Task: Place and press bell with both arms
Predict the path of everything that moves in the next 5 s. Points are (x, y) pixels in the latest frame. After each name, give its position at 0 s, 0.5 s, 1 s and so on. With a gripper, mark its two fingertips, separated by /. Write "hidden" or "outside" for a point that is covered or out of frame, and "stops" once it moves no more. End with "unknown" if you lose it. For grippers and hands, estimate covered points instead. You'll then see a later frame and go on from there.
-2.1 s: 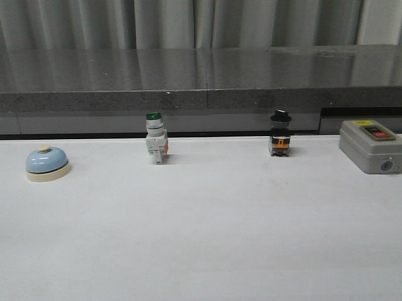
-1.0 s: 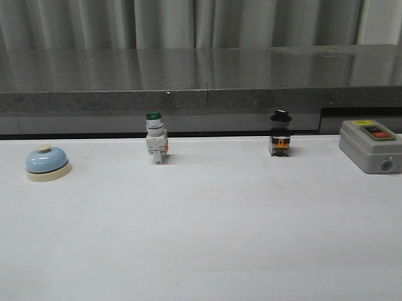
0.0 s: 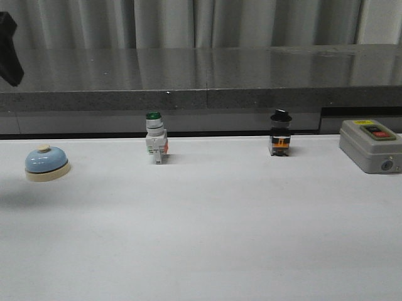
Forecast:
blue bell with cream base: (48, 164) (48, 164) (55, 155) (74, 132) (93, 108) (141, 131) (209, 185) (220, 203) stops
robot's left gripper: outside/(11, 86) (9, 139)/(49, 137) (28, 165)/(65, 163) (34, 166)/(64, 164) (52, 109)/(82, 108) (163, 116)/(193, 119) (214, 185)/(248, 195) (213, 188)/(251, 200) (213, 163)/(243, 169) (129, 46)/(129, 46) outside

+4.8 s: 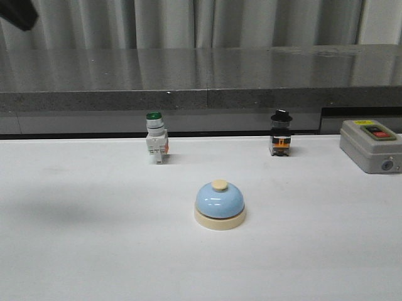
robot's left gripper: (25, 27)/(25, 27) outside outside outside outside outside outside stops
robot's right gripper: outside outside outside outside outside outside outside outside outside (318, 56)/(318, 56) (221, 122)/(221, 122)

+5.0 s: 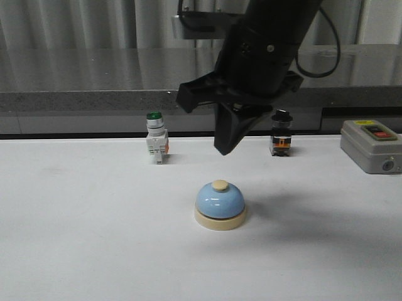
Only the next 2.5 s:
robot's right gripper: (221, 122)/(221, 122) (211, 156)/(211, 156) (282, 104)/(282, 104) outside outside outside

